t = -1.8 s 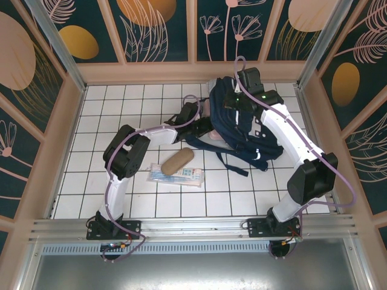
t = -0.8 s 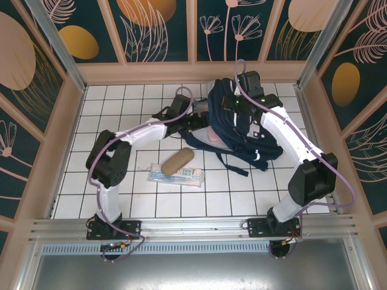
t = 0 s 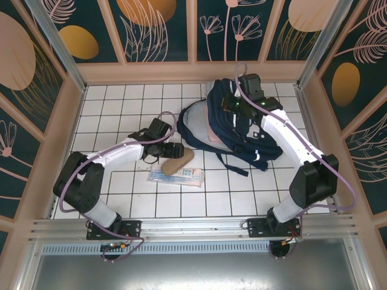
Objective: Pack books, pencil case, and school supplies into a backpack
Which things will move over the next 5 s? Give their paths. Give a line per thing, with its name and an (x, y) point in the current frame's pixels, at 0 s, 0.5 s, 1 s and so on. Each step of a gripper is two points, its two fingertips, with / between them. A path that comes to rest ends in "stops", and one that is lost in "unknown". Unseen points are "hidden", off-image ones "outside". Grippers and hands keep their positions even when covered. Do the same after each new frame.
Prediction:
brown glasses case: (177, 161) (178, 162) (177, 162) (178, 156) (189, 131) (197, 123) (200, 123) (199, 123) (199, 123) hidden hidden
left gripper: (183, 150)/(174, 155) (188, 163)/(172, 160) (185, 164)/(172, 159) (185, 159)/(173, 154) (196, 131)/(184, 131) (204, 121)/(193, 124) (204, 118)/(195, 123) (200, 115)/(192, 121) (193, 117)/(187, 125) (173, 145)/(165, 155) (168, 154)/(159, 164)
right gripper: (223, 106)/(224, 110) (223, 106)/(224, 110) (223, 106)/(224, 110) (223, 106)/(224, 110) (225, 106)/(226, 110) (225, 107)/(226, 111) (223, 107)/(225, 112) (220, 108)/(222, 114) (216, 114)/(218, 120) (200, 146)/(204, 153) (200, 164)/(202, 170)

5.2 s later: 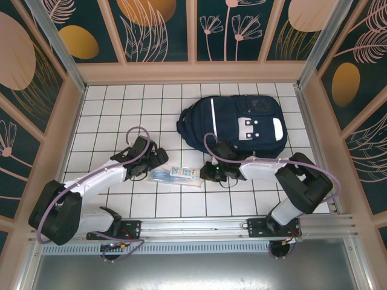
clear packet of blue pens: (176, 175) (168, 170) (166, 158) (166, 149) (165, 148) (164, 146) (162, 139) (158, 136) (158, 133) (169, 128) (196, 112)
left gripper: (166, 158)/(156, 169) (163, 159)/(151, 178) (165, 155)/(154, 175) (170, 156)/(163, 176) (167, 152)/(163, 165) (164, 147)/(162, 152) (163, 143)/(161, 147) (160, 140)/(158, 144) (160, 137)/(158, 141) (168, 131)/(167, 135) (194, 113)/(194, 117)
right gripper: (200, 172)/(202, 178) (193, 163)/(194, 166) (187, 148)/(189, 152) (188, 143)/(189, 146) (187, 143)/(191, 149) (185, 142)/(192, 150) (182, 133)/(189, 141) (188, 126)/(195, 131) (194, 120)/(201, 121) (200, 115)/(204, 116) (220, 109)/(223, 111)

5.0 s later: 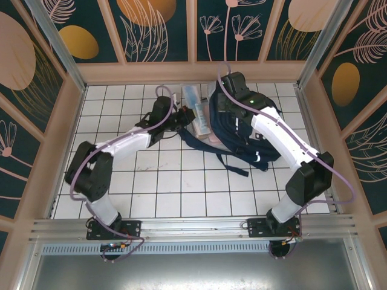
navy blue backpack: (233, 126) (234, 127) (234, 127) (233, 127) (232, 129) (233, 128) (234, 127) (218, 124) (207, 122) (203, 121) (202, 122)
clear packet of blue pens: (196, 112) (202, 113) (208, 119) (214, 123) hidden hidden hidden hidden hidden hidden hidden
left gripper: (194, 113)/(194, 117) (199, 113)/(200, 117) (204, 118)/(204, 122) (212, 121)/(212, 126) (195, 115)/(193, 122) (191, 117)/(189, 124) (186, 120)/(185, 126) (177, 141)/(177, 146) (176, 134)/(174, 138) (180, 105)/(175, 111) (178, 102)/(175, 107)
right gripper: (220, 109)/(223, 111) (223, 110)/(227, 112) (223, 111)/(227, 113) (222, 113)/(225, 115) (212, 112)/(215, 117) (215, 130)/(220, 133) (221, 152)/(226, 154) (223, 149)/(227, 151) (217, 143)/(221, 148) (208, 144)/(214, 150) (204, 147)/(209, 152)

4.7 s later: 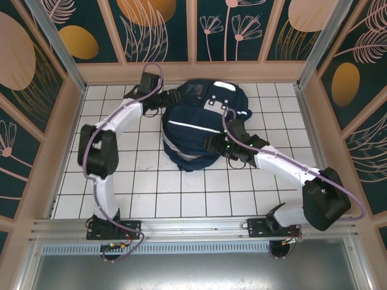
left gripper: (181, 95)/(176, 102) (176, 108)/(174, 112) (175, 131)/(173, 135) (181, 138)/(177, 144) (186, 145)/(180, 152) (187, 147)/(182, 154) (185, 143)/(182, 148) (184, 140)/(182, 144) (177, 139)/(175, 142) (172, 138)/(170, 141) (170, 138)/(168, 141)
right gripper: (205, 144)/(212, 150) (206, 148)/(209, 151) (229, 131)/(232, 135) (220, 140)/(223, 145) (210, 149)/(215, 154) (203, 154)/(208, 159) (197, 156)/(201, 160) (192, 156)/(195, 160) (197, 158)/(200, 161) (198, 159)/(201, 162) (190, 158)/(193, 161)

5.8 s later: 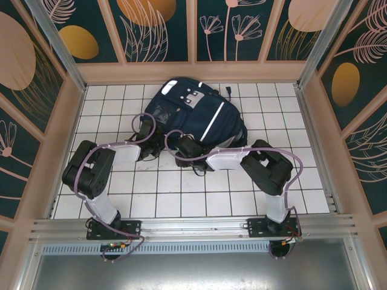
navy blue backpack: (194, 116) (197, 113) (197, 113) (197, 113) (194, 114) (192, 114) (192, 114) (191, 114) (187, 116) (178, 123) (176, 124)
left gripper: (166, 138)/(164, 141) (168, 134)/(166, 138) (168, 134)/(166, 138) (168, 133)/(166, 137) (160, 130)/(156, 139) (153, 127)/(146, 141) (191, 144)/(182, 159) (196, 145)/(191, 154) (182, 146)/(180, 149) (152, 146)/(149, 151) (163, 149)/(155, 163)
right gripper: (176, 156)/(180, 159) (177, 151)/(181, 154) (178, 151)/(181, 154) (182, 152)/(185, 155) (193, 153)/(196, 156) (204, 155)/(206, 158) (202, 155)/(205, 158) (202, 156)/(204, 159) (202, 156)/(205, 159) (205, 157)/(207, 160) (199, 158)/(201, 161)

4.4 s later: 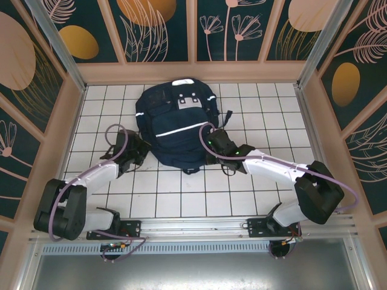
left gripper: (151, 146)/(148, 149) (161, 149)/(154, 162) (174, 151)/(163, 171) (182, 153)/(175, 166) (169, 156)/(165, 163) (167, 152)/(159, 164) (175, 137)/(161, 158) (136, 125)/(138, 134) (86, 146)/(120, 133) (92, 140)/(122, 130) (95, 139)/(125, 130)
right gripper: (206, 157)/(208, 160) (200, 158)/(202, 161) (195, 159)/(197, 162) (196, 159)/(198, 162) (201, 155)/(204, 158) (211, 139)/(215, 143) (222, 124)/(231, 131) (242, 123)/(263, 129) (259, 132)/(293, 141) (263, 130)/(292, 137) (261, 131)/(289, 135)

